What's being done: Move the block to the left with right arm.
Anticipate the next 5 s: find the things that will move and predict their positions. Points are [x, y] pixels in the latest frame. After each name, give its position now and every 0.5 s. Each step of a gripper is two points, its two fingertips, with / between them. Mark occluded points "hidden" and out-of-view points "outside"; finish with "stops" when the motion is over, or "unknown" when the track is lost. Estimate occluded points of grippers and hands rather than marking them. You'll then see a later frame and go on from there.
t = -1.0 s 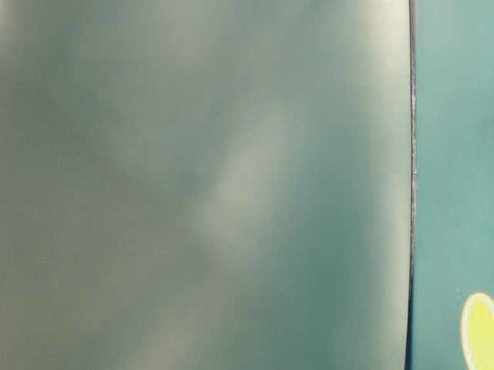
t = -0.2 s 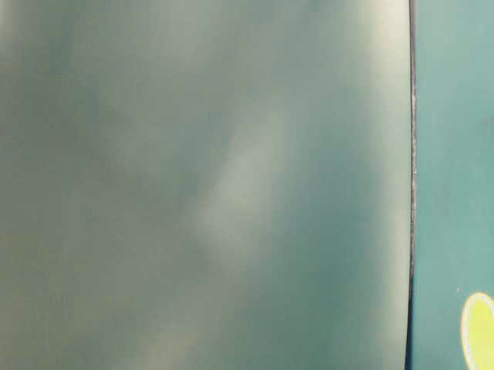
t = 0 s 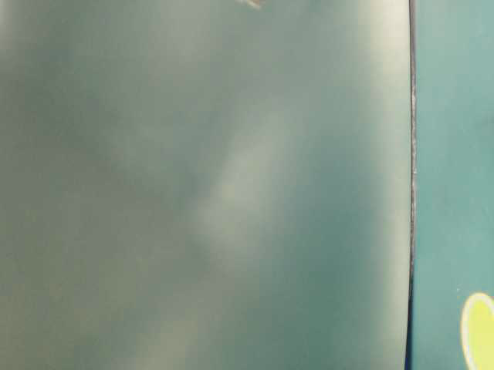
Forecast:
orange block: hidden hidden hidden hidden hidden [469, 122] [367, 223] [333, 338] hidden hidden hidden
black robot gripper: [259, 8]/[264, 0] [363, 59]/[375, 49] [423, 87]/[442, 77] outside outside [467, 121]/[475, 120] [371, 223]/[377, 227] [336, 335]/[340, 343] outside outside outside

